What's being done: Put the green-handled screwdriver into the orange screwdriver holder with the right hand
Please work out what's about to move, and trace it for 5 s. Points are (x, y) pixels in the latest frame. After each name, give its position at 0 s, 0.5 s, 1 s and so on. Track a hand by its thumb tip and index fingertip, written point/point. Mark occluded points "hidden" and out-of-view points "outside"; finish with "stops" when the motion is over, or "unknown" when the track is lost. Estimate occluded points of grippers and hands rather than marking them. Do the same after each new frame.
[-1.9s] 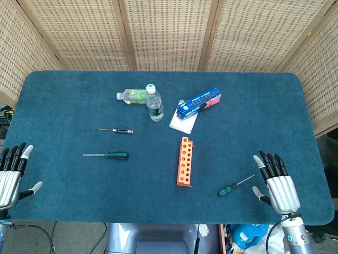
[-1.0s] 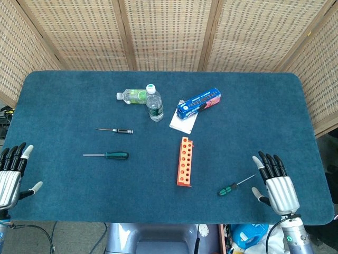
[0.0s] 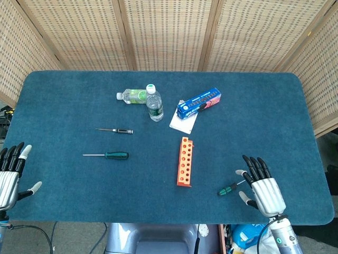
green and black screwdriver: (233, 186) (233, 186) (233, 186) (233, 186) (233, 186) (234, 186) (233, 188) (229, 186) (226, 174) (219, 167) (214, 157)
right robot hand: (240, 192)/(237, 172) (228, 197)/(225, 181) (222, 199)/(219, 186) (224, 197)/(221, 185) (225, 197)/(221, 185) (225, 196)/(223, 186) (225, 197)/(224, 188) (221, 194)/(221, 185) (219, 183)/(220, 174) (214, 172)/(218, 162) (211, 160)/(215, 151)

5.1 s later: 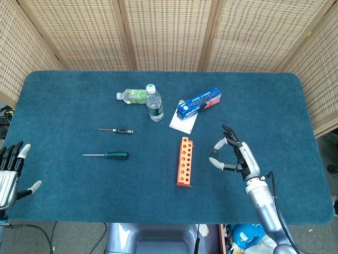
green and black screwdriver: (213, 155) (210, 149) (201, 151) (189, 150) (187, 145) (189, 145) (188, 146) (188, 147) (188, 148) (188, 154) (187, 158)
right robot hand: (210, 158)/(215, 149) (207, 151)/(213, 142) (197, 152)/(203, 143) (186, 152)/(192, 142) (184, 147)/(190, 137) (186, 146)/(191, 136) (186, 147)/(191, 137) (186, 148)/(191, 139) (186, 149)/(191, 140) (187, 154)/(192, 145) (188, 159)/(192, 150)

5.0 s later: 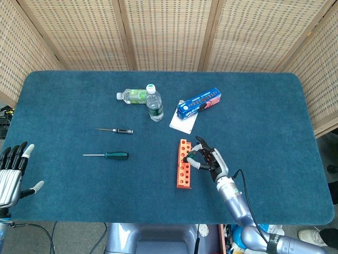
right robot hand: (188, 159)/(192, 150) (187, 160)/(191, 151) (187, 162)/(189, 150) (188, 162)/(189, 150) (189, 165)/(190, 152) (187, 170)/(187, 157) (185, 173)/(184, 159) (183, 174)/(183, 160) (182, 176)/(181, 161) (182, 177)/(181, 162) (188, 171)/(188, 156)

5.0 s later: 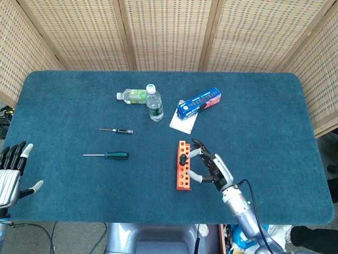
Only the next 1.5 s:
right robot hand: (188, 171)/(188, 156) (219, 163)/(221, 147) (246, 174)/(246, 150) (260, 180)/(259, 152)

